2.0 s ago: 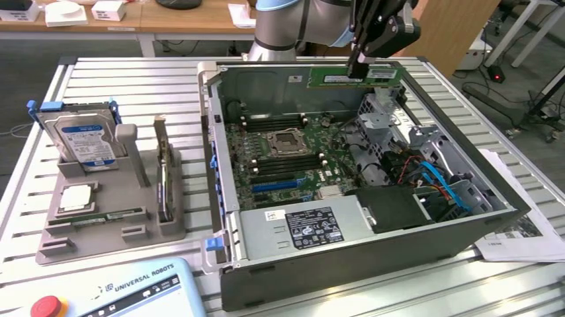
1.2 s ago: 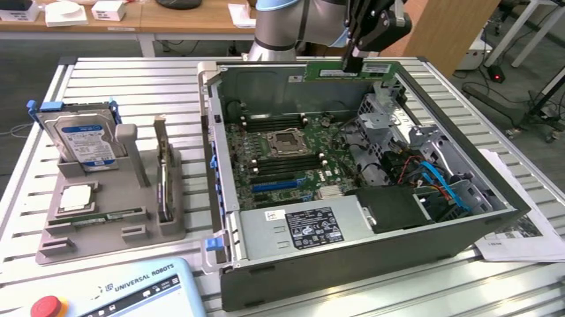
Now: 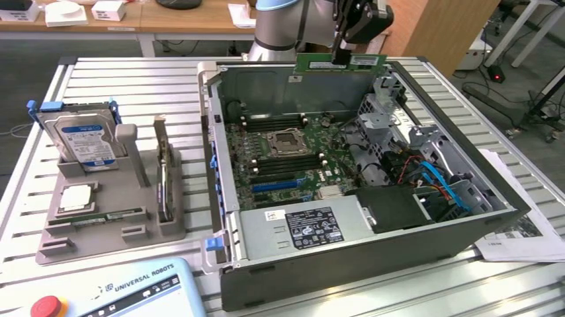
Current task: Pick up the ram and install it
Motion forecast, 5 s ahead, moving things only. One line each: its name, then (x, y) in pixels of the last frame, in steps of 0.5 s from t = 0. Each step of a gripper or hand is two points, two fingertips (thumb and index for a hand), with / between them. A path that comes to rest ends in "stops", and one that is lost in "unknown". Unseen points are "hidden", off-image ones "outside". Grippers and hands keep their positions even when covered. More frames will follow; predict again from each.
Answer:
green RAM stick: (341, 63) (336, 61) (331, 59) (327, 57) (322, 54) (319, 52) (316, 50) (313, 48) stops
black robot gripper: (341, 65)/(339, 62) (336, 63)/(335, 59) (331, 60)/(330, 56) (327, 58)/(326, 54) (322, 56)/(322, 52) (319, 54)/(318, 50) (315, 51)/(314, 48) (312, 49)/(311, 46) stops

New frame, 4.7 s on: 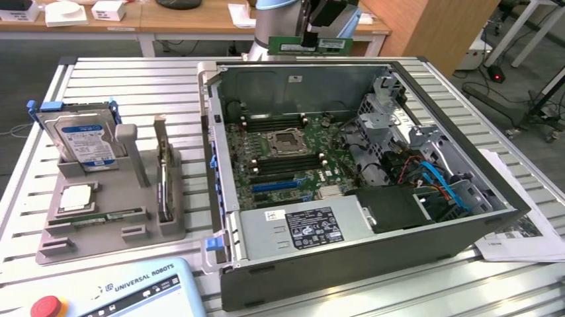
green RAM stick: (310, 47) (310, 47) (310, 47) (309, 48) (308, 52) (307, 56) (306, 61) (305, 65) (304, 70) (303, 75) (302, 79)
black robot gripper: (309, 47)/(308, 43) (309, 47)/(308, 43) (309, 48)/(308, 44) (308, 49)/(307, 46) (307, 53)/(306, 50) (306, 57)/(305, 54) (306, 62)/(305, 58) (304, 67)/(303, 64) (303, 72)/(302, 69) (302, 77)/(301, 73) (302, 81)/(301, 78)

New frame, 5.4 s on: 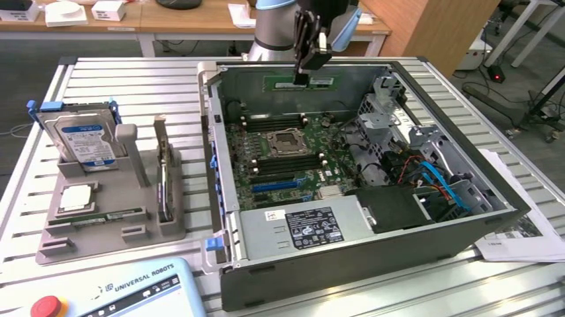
green RAM stick: (301, 84) (300, 88) (299, 92) (298, 96) (298, 100) (297, 104) (296, 108) (295, 112) (293, 116) (293, 120) (292, 123)
black robot gripper: (300, 85)/(299, 82) (299, 90)/(298, 86) (298, 94)/(297, 91) (297, 98)/(296, 95) (297, 102)/(296, 99) (296, 106)/(295, 102) (295, 110)/(295, 106) (295, 114)/(294, 110) (293, 118)/(293, 114) (293, 122)/(292, 118) (292, 125)/(291, 122)

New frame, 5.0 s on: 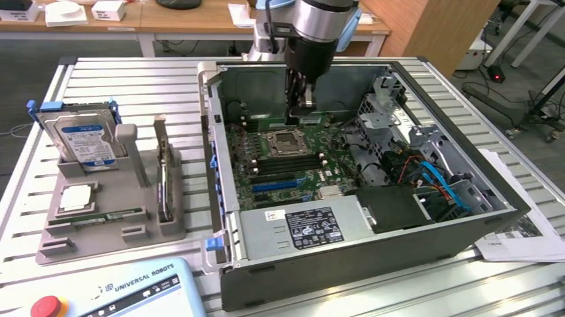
green RAM stick: (292, 123) (292, 127) (291, 130) (290, 133) (290, 136) (289, 138) (289, 139) stops
black robot gripper: (292, 125)/(291, 122) (292, 128)/(291, 125) (291, 132)/(290, 128) (290, 135)/(289, 131) (290, 138)/(289, 134) (289, 139)/(288, 136) (289, 141)/(288, 137) stops
human hand: outside outside outside outside outside outside outside outside (530, 105)/(517, 113) (518, 92)/(508, 97) (526, 93)/(513, 99)

